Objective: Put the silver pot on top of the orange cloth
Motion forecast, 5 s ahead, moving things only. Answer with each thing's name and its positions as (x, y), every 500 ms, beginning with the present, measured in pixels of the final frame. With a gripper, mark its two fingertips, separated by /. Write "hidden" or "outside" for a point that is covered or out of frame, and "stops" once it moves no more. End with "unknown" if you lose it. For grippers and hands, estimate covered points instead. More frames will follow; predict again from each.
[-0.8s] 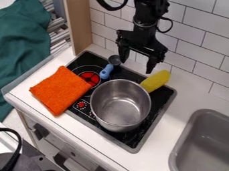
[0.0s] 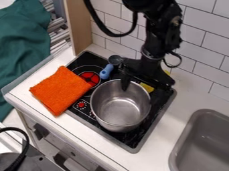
silver pot: (121, 105) (121, 105) (122, 105) (122, 104) (109, 95) (92, 83) (66, 74) (57, 73) (58, 77) (59, 80) (59, 81)
black robot gripper: (124, 91)/(151, 104) (131, 101)/(159, 114) (136, 110)/(160, 122) (139, 116)/(157, 125) (132, 107)/(139, 110) (115, 95)/(121, 97) (86, 79)/(92, 81) (77, 76)/(85, 79) (81, 72)/(98, 78) (84, 69)/(112, 77) (94, 73)/(122, 82)

